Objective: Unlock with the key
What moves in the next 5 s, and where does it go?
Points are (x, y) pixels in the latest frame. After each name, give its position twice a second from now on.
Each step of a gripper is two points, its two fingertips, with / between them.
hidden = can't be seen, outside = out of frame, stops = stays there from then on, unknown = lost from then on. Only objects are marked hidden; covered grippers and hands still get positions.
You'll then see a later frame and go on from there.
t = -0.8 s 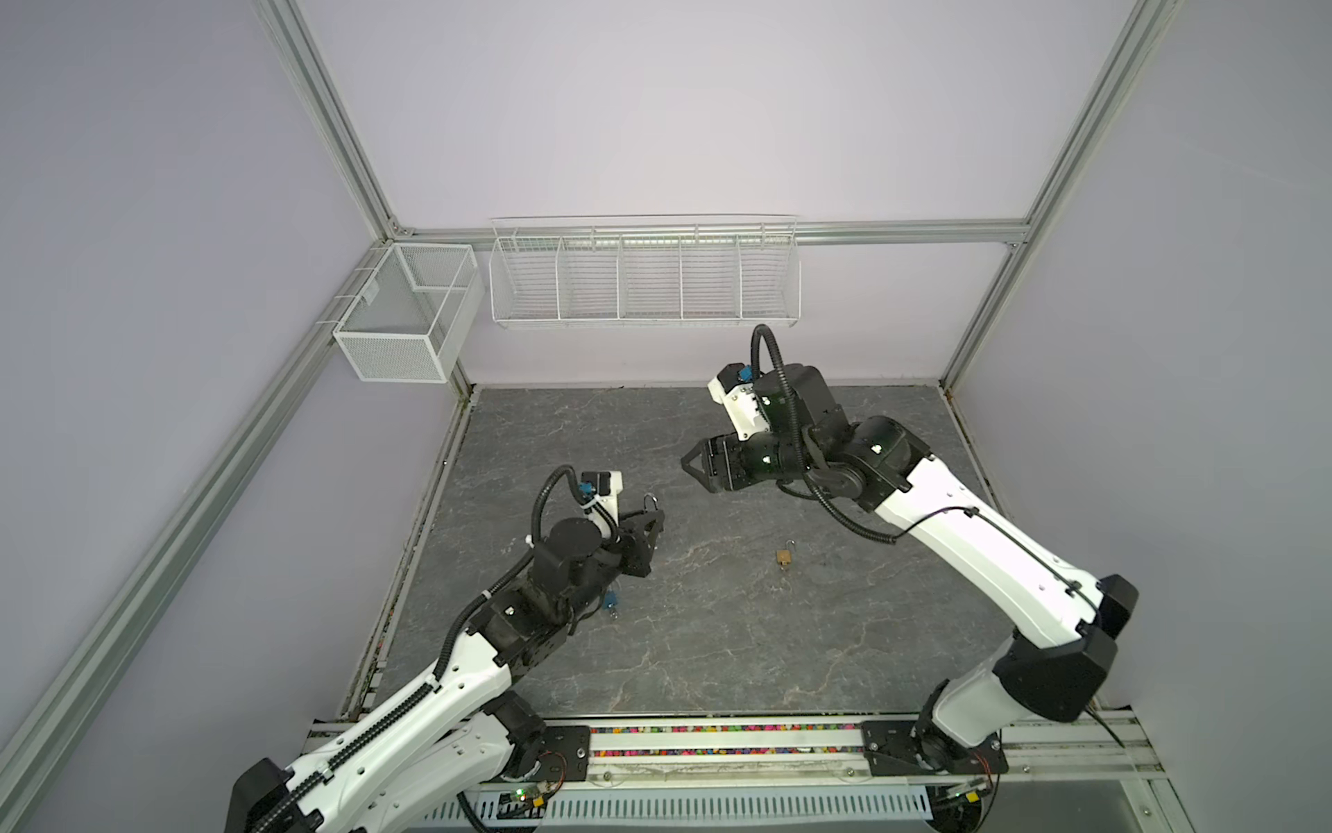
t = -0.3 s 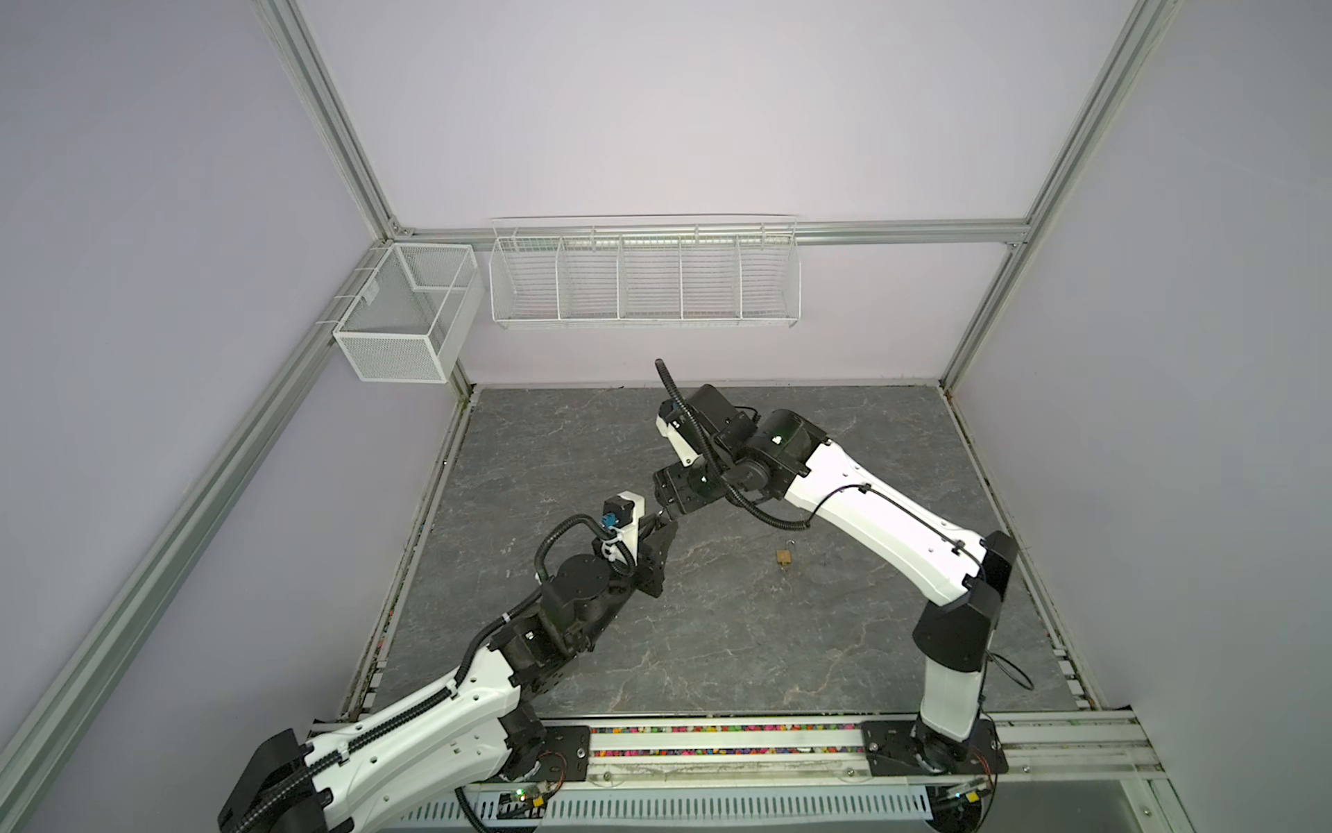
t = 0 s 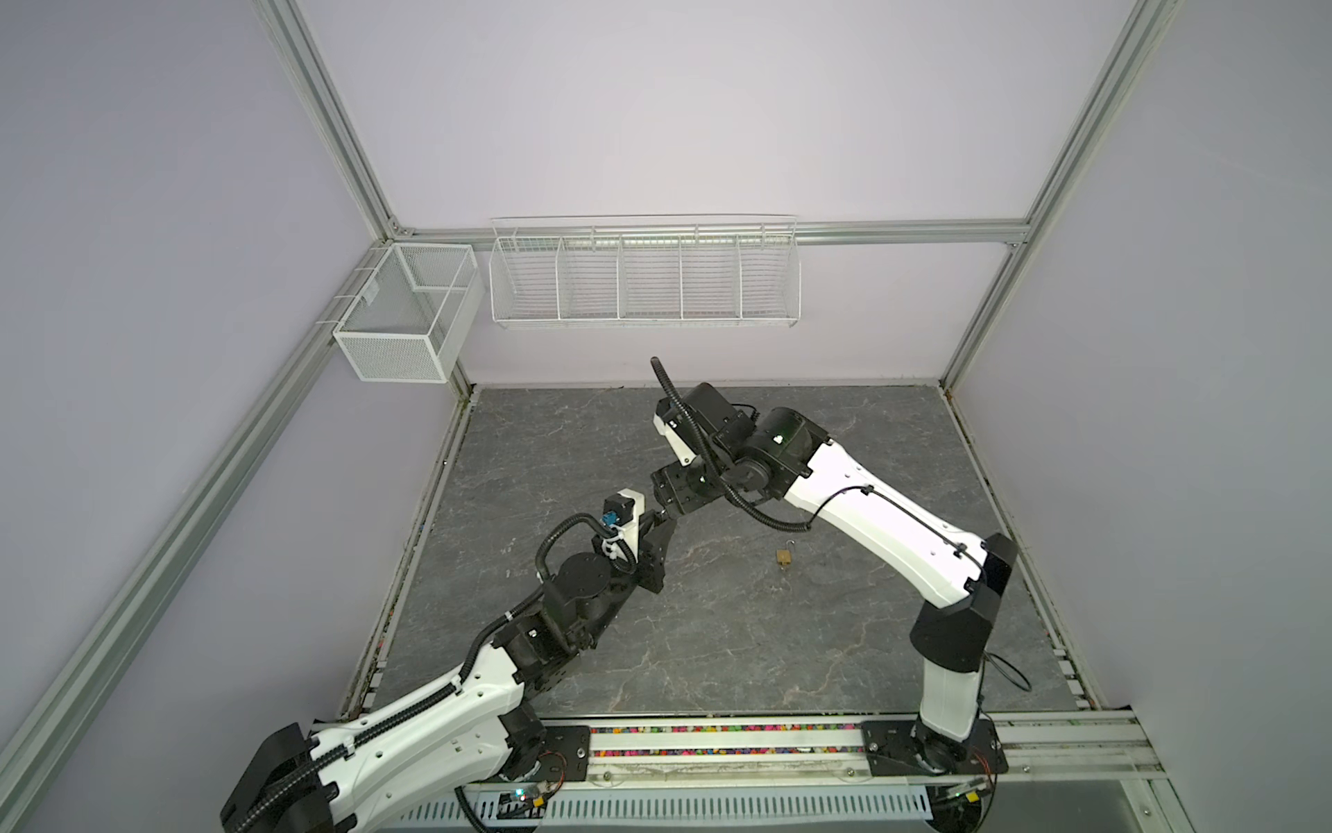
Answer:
black padlock: (664, 521) (664, 521) (666, 523) (668, 523) (669, 523) (670, 523) (669, 524) (669, 525) (673, 525) (682, 544) (686, 575)
robot's left gripper: (656, 513)/(672, 519) (657, 513)/(673, 520) (660, 514)/(676, 521) (664, 516)/(680, 524) (664, 514)/(680, 522) (664, 514)/(680, 522) (663, 513)/(678, 521) (660, 516)/(676, 525) (660, 516)/(676, 525) (668, 535)/(684, 538) (683, 584)/(699, 581)
robot's right gripper: (658, 496)/(698, 476) (659, 502)/(700, 479) (678, 516)/(716, 492) (664, 508)/(702, 484) (662, 499)/(701, 473) (673, 515)/(709, 486) (666, 499)/(704, 471) (676, 496)/(714, 468) (687, 506)/(724, 478) (756, 512)/(802, 496) (803, 518)/(852, 520)

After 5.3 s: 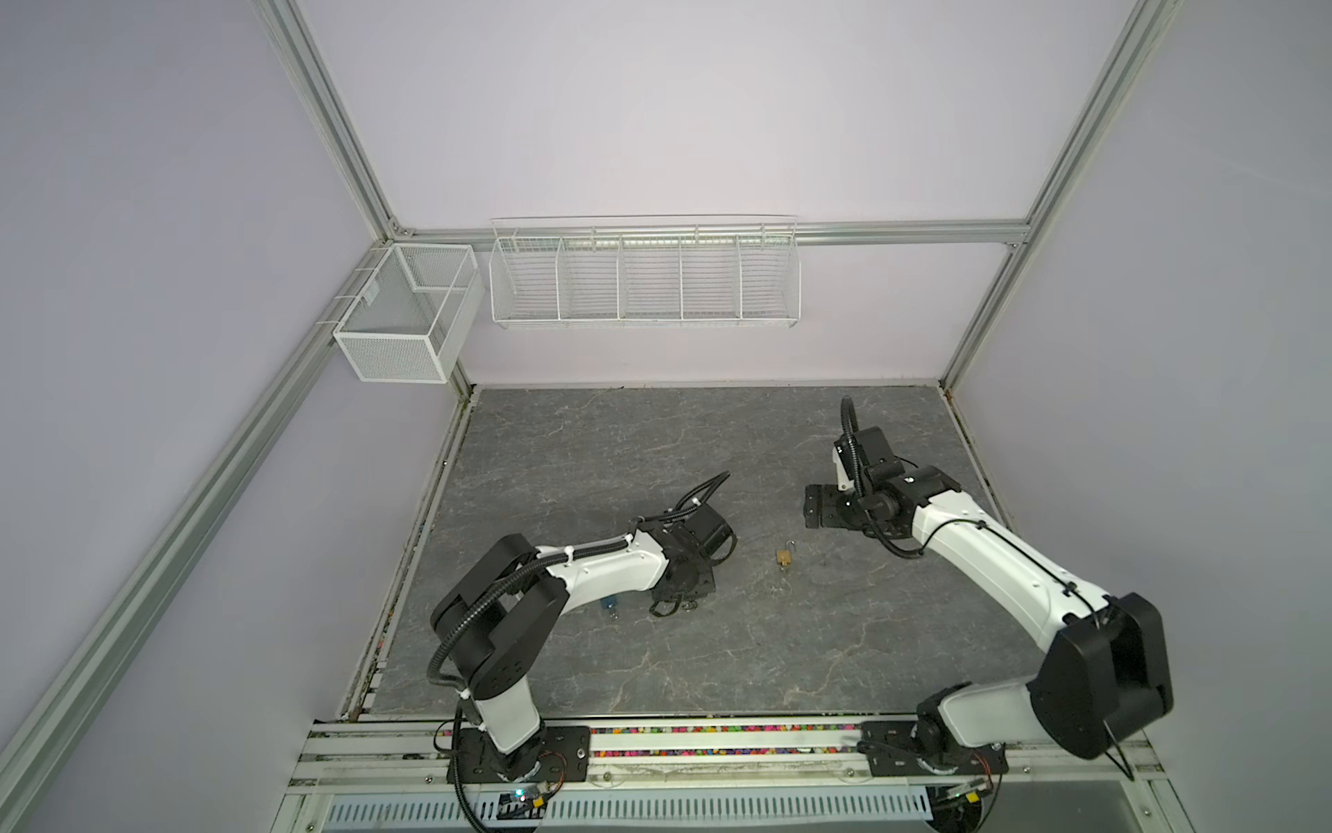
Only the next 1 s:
robot's left gripper: (681, 588)/(697, 585) (664, 566)/(709, 558) (463, 523)/(517, 494)
robot's right gripper: (806, 510)/(854, 513) (821, 496)/(869, 500) (901, 503)/(949, 516)

